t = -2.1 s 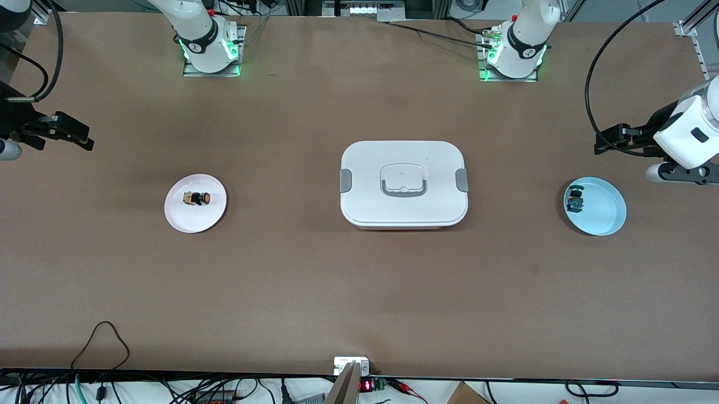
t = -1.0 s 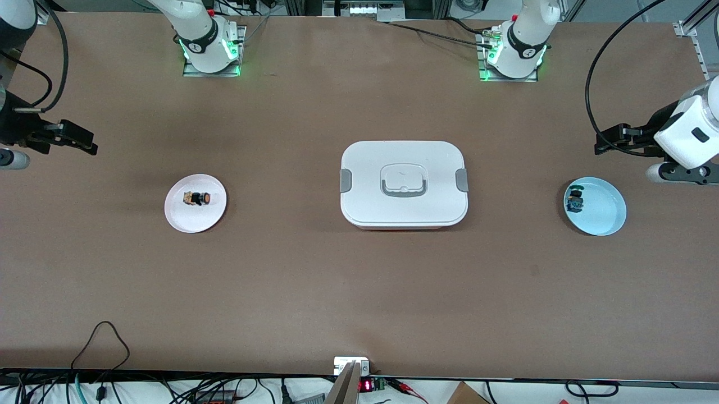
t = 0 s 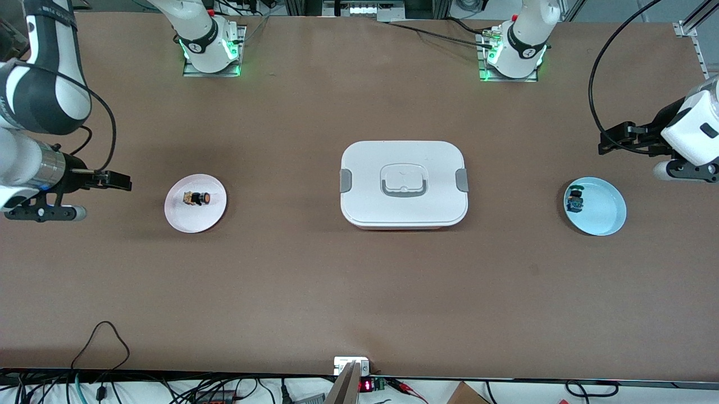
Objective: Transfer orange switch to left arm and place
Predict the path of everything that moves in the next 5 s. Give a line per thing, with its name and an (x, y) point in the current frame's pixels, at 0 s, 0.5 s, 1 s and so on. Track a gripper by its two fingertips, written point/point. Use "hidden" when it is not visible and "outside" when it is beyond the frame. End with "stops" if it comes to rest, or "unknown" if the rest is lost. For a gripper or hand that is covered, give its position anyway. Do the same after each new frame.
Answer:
robot's right gripper: (91, 186)/(129, 187) (124, 199)/(157, 200) (153, 198)/(185, 196) (161, 200)/(192, 195) (176, 201)/(204, 198) (178, 202)/(206, 198) (178, 200)/(206, 196) (180, 197)/(207, 194) (181, 196)/(208, 193) (184, 198)/(206, 195) (181, 204)/(202, 201)

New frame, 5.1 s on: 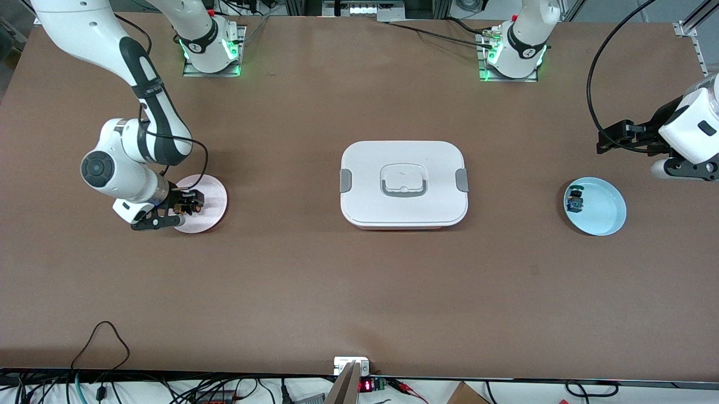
orange and black switch: (191, 204) (180, 205) (194, 204) (219, 182) (266, 147) (313, 126) (367, 123) (399, 125) (404, 127) (408, 124) (410, 123)
robot's left gripper: (599, 149)/(645, 152) (599, 149)/(645, 152) (600, 153)/(647, 156) (610, 165)/(658, 171) (568, 136)/(605, 148) (529, 115)/(537, 130) (471, 117)/(465, 127) (428, 122)/(422, 128) (420, 129)/(415, 129) (405, 133)/(401, 132) (411, 134)/(407, 133)
robot's right gripper: (178, 206)/(199, 204) (165, 211)/(189, 206) (182, 212)/(206, 202) (212, 192)/(233, 170) (263, 166)/(273, 134) (316, 147)/(318, 111) (378, 140)/(378, 105) (409, 146)/(411, 111) (412, 146)/(413, 111) (417, 142)/(418, 107) (418, 142)/(418, 107)

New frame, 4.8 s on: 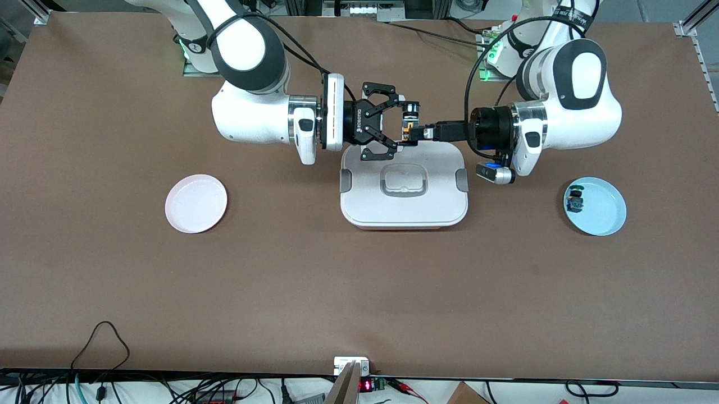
orange and black switch: (410, 122) (409, 123) (410, 121) (437, 119) (516, 119) (591, 139) (613, 170) (610, 196) (606, 207) stops
robot's left gripper: (410, 134)/(406, 133) (408, 135)/(406, 134) (408, 134)/(406, 134) (428, 130)/(427, 131) (504, 126)/(509, 128) (589, 144)/(604, 145) (603, 180)/(618, 181) (600, 201)/(614, 202) (599, 215)/(613, 216) (597, 217)/(628, 218) (636, 223)/(676, 227)
robot's right gripper: (418, 142)/(418, 107) (416, 143)/(417, 108) (416, 144)/(418, 107) (414, 149)/(416, 102) (405, 158)/(409, 110) (357, 179)/(362, 132) (290, 193)/(292, 147) (245, 196)/(250, 157) (209, 192)/(228, 166) (168, 175)/(200, 167) (103, 163)/(145, 161)

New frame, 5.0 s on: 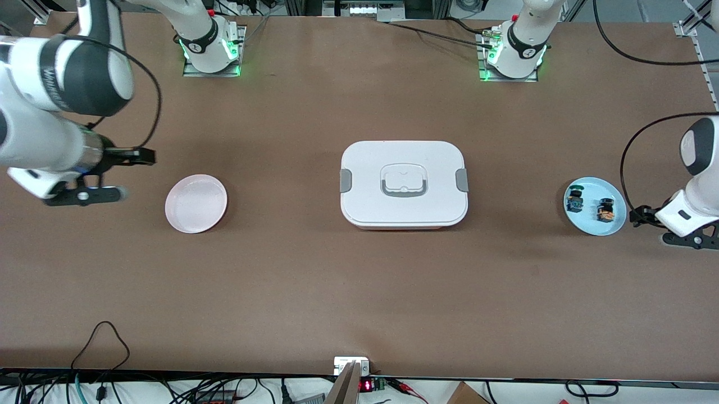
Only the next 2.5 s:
robot's left gripper: (635, 224)/(674, 228) (632, 198)/(680, 205) (612, 168)/(661, 174) (622, 158)/(665, 159) (613, 150)/(656, 152) (615, 150)/(658, 152)
robot's right gripper: (108, 163)/(150, 161) (63, 171)/(107, 172) (47, 167)/(90, 169) (55, 153)/(97, 154) stops

